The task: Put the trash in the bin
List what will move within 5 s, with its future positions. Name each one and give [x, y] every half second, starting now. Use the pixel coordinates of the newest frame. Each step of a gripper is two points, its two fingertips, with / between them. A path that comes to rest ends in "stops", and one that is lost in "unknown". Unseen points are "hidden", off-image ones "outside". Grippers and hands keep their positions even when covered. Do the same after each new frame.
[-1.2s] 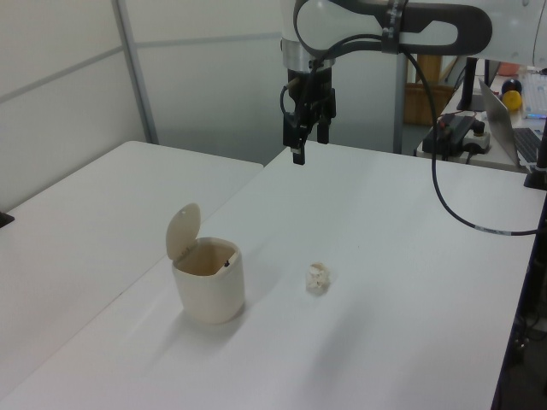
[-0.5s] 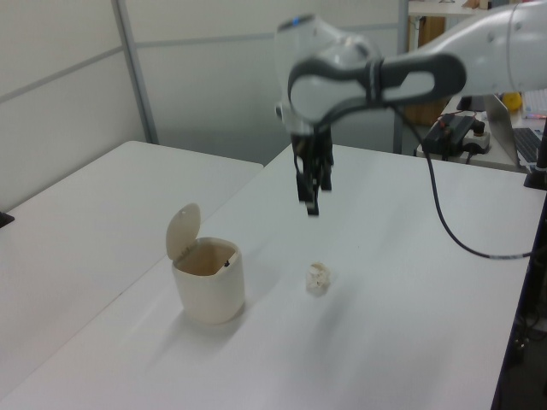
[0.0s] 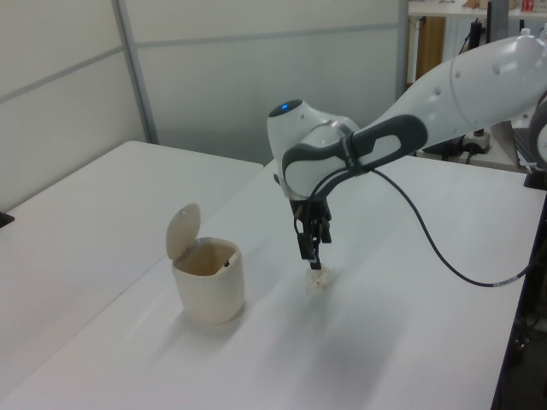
crumpled paper ball: [318, 278] [318, 276] [318, 274] [319, 272] [318, 274] [304, 253] [249, 245] [205, 243] hidden hidden hidden
gripper: [326, 244]/[317, 268] [324, 259]/[315, 280] [308, 259]/[302, 274] [315, 246]/[307, 267] [325, 259]/[319, 282] [315, 255]/[311, 265] [251, 223]/[246, 234] [215, 232]/[204, 251] [245, 214]/[226, 239] [300, 189]/[281, 214] [319, 161]/[299, 184]

